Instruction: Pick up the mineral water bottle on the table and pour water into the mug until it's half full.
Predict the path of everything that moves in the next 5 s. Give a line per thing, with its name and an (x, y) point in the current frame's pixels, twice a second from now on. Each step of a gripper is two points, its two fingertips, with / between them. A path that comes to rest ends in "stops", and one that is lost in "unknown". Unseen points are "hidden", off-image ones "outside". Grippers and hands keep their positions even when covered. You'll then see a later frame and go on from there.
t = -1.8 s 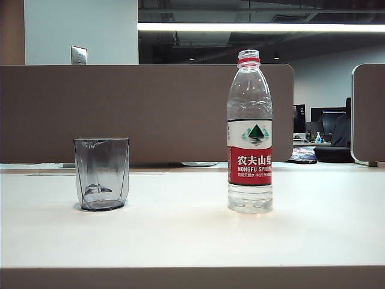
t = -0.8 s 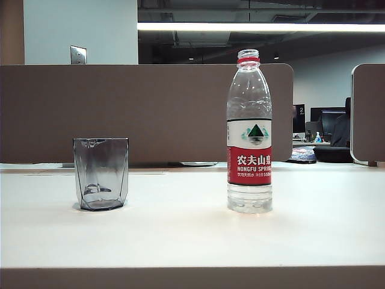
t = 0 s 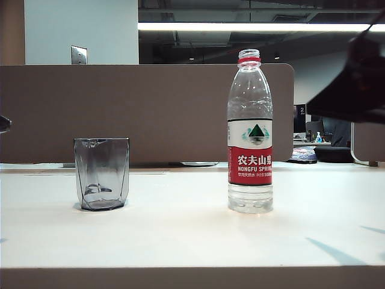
clear water bottle with red label: (250, 132) (250, 132) (248, 132) (247, 132) (249, 132) (252, 132) (252, 132) (238, 120) (208, 112) (186, 117) (173, 121)
robot's left gripper: (4, 124)/(4, 124) (4, 124)/(4, 124) (4, 124)/(4, 124) (4, 124)/(4, 124) (4, 124)/(4, 124) (4, 124)/(4, 124) (4, 124)/(4, 124) (3, 116)/(3, 116) (3, 116)/(3, 116) outside outside
robot's right gripper: (309, 104)/(365, 111) (251, 131)/(301, 134) (221, 144)/(267, 146) (215, 146)/(260, 148) (221, 146)/(266, 148) (226, 146)/(260, 147) (228, 146)/(258, 147) (223, 140)/(251, 132) (186, 133)/(208, 119) (179, 143)/(195, 125) (173, 150)/(186, 131)

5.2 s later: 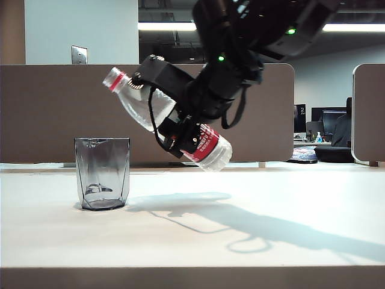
clear water bottle with red label: (167, 119) (172, 127) (177, 130) (180, 127) (178, 125) (178, 122) (177, 122) (177, 121) (177, 120) (177, 120) (178, 117)
robot's right gripper: (166, 147)/(177, 127) (177, 154)/(183, 132) (184, 154)/(187, 131) (189, 147)/(190, 123) (188, 144)/(187, 120) (190, 140)/(187, 116) (190, 139)/(185, 115) (190, 137)/(185, 113) (189, 137)/(185, 112) (190, 137)/(185, 112) (190, 133)/(185, 108)

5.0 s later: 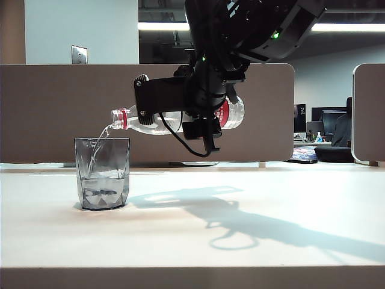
clear water bottle with red label: (178, 117) (178, 117) (178, 117) (178, 114) (181, 112) (182, 117) (181, 129) (182, 133) stops
robot's right gripper: (190, 133)/(185, 108) (190, 133)/(186, 108) (190, 133)/(185, 108) (186, 135)/(188, 111) (172, 131)/(192, 117) (176, 141)/(200, 144) (163, 141)/(186, 144) (164, 146)/(188, 147) (157, 146)/(191, 149) (151, 144)/(187, 148) (157, 143)/(197, 146)

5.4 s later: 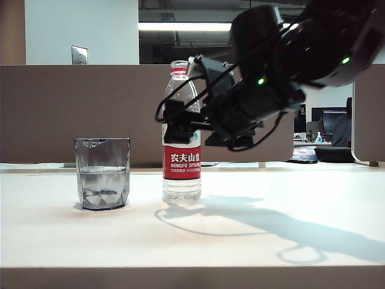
robot's right gripper: (166, 141)/(207, 144) (186, 125)/(229, 134) (227, 85)/(253, 95) (291, 44)/(293, 44) (314, 46)/(316, 46) (322, 46)/(324, 46) outside outside outside outside outside

